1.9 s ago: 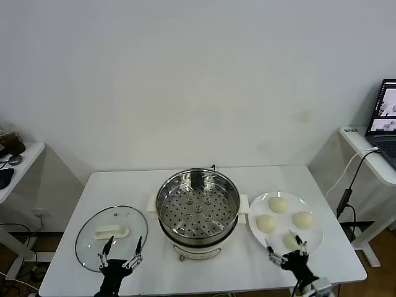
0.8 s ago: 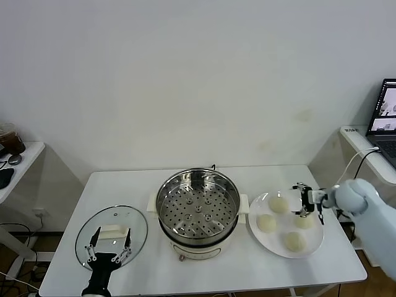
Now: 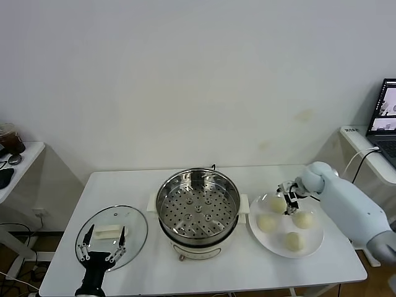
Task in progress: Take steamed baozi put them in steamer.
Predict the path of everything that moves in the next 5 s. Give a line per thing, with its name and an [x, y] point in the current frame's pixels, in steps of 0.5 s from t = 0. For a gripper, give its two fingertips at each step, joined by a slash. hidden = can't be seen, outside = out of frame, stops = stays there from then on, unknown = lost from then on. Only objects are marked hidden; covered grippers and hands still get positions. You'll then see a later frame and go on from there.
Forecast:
white baozi: [278, 205] [278, 202] [277, 195] [247, 160] [210, 179] [195, 188] stops
robot's left gripper: [92, 225]/[122, 227] [89, 225]/[119, 227] [87, 223]/[118, 225] [84, 219]/[114, 221] [76, 218]/[108, 219] [72, 218]/[104, 219] [72, 218]/[104, 219] [69, 215]/[101, 216] [69, 215]/[101, 216] [69, 218]/[101, 219] [66, 220]/[99, 221]
robot's right gripper: [276, 195]/[281, 215] [274, 197]/[278, 211] [272, 189]/[276, 202] [236, 156]/[244, 169] [190, 181]/[205, 190] [185, 190]/[201, 194] [180, 187]/[202, 191] [209, 165]/[227, 182] [266, 182]/[277, 205] [275, 207]/[283, 229] [264, 209]/[272, 230]

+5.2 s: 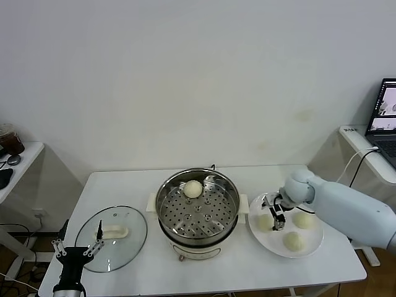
white baozi: [267, 223] [267, 222] [267, 217] [259, 182] [210, 182] [184, 198] [174, 205] stops
robot's left gripper: [66, 220]/[98, 221] [65, 220]/[97, 221] [66, 219]/[99, 220] [72, 214]/[104, 216] [71, 211]/[103, 213] [67, 211]/[99, 213] [66, 211]/[99, 213] [66, 211]/[99, 213] [72, 210]/[104, 213] [72, 212]/[104, 215] [67, 216]/[100, 218]
robot's right gripper: [262, 211]/[270, 232] [263, 217]/[268, 231] [266, 212]/[270, 223] [255, 177]/[259, 189] [208, 178]/[211, 191] [178, 195]/[180, 207] [174, 198]/[176, 215] [182, 186]/[187, 209] [237, 182]/[247, 205] [283, 206]/[292, 230] [293, 226]/[302, 249]

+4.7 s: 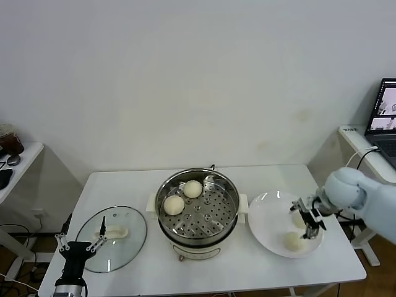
white baozi: [294, 241] [294, 241] [293, 239] [293, 238] [286, 213] [242, 176] [220, 194] [197, 212] [194, 218] [196, 222] [196, 222]
robot's left gripper: [70, 214]/[102, 216] [67, 216]/[99, 219] [68, 216]/[100, 218] [68, 216]/[100, 218] [68, 213]/[100, 216] [68, 211]/[101, 213] [59, 213]/[92, 214] [57, 215]/[90, 216] [56, 216]/[90, 216] [55, 215]/[89, 216] [60, 211]/[93, 212]
robot's right gripper: [290, 216]/[299, 240] [293, 228]/[302, 252] [291, 232]/[298, 251] [291, 232]/[296, 246] [285, 208]/[289, 220] [237, 172]/[243, 184] [190, 193]/[201, 202] [186, 212]/[200, 215] [188, 221]/[205, 222] [186, 207]/[212, 210] [230, 177]/[248, 195]

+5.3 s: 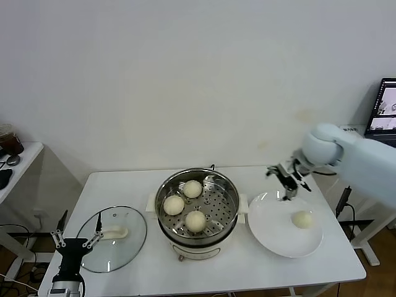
white baozi: [303, 220] [303, 220] [303, 220] [304, 218] [293, 198] [271, 180] [225, 184] [211, 195] [211, 198] stops
robot's right gripper: [267, 181]/[280, 202] [299, 202]/[309, 224] [302, 207]/[310, 228] [299, 213]/[305, 228] [302, 211]/[306, 222] [267, 173]/[271, 185] [218, 181]/[222, 193] [212, 192]/[215, 203] [209, 188]/[213, 207] [212, 173]/[210, 197] [229, 140]/[214, 162]

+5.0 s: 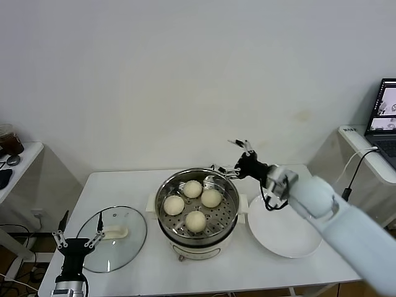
glass lid with white handle: [111, 239] [111, 239] [111, 239] [111, 239] [111, 239] [108, 239] [105, 239] [100, 226] [122, 200] [167, 192] [184, 198]
robot's left gripper: [65, 211]/[98, 212] [65, 211]/[97, 214] [77, 223]/[93, 236] [95, 226]/[101, 240] [103, 216]/[107, 231] [108, 212]/[110, 223] [105, 216]/[105, 218] [92, 204]/[93, 206] [112, 173]/[114, 175] [167, 167]/[168, 169] [193, 170]/[193, 172]
robot's right gripper: [229, 140]/[214, 162] [283, 171]/[258, 182] [321, 218]/[293, 220] [327, 236]/[299, 236] [325, 244]/[297, 244] [320, 247]/[292, 247] [315, 246]/[288, 247] [309, 245]/[282, 248] [303, 245]/[276, 248] [295, 243]/[270, 247] [293, 244]/[268, 249]

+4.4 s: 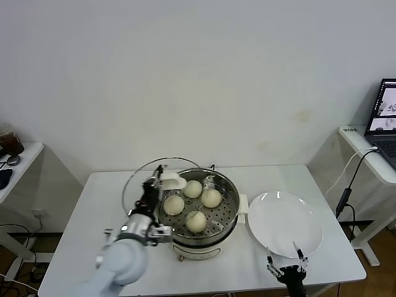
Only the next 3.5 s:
glass lid with white handle: [164, 191] [181, 197] [197, 202] stops
robot's left gripper: [158, 166]/[159, 168] [190, 169]/[190, 172] [196, 176]/[196, 178] [196, 177]/[196, 179] [195, 175]/[196, 182] [182, 178]/[194, 196] [132, 208]/[162, 218] [105, 249]/[134, 248]
robot's right gripper: [297, 243]/[271, 247] [294, 244]/[268, 248] [290, 245]/[265, 249] [288, 246]/[263, 251] [286, 246]/[261, 251] [286, 247]/[261, 253] [282, 248]/[257, 254] [282, 253]/[257, 260]

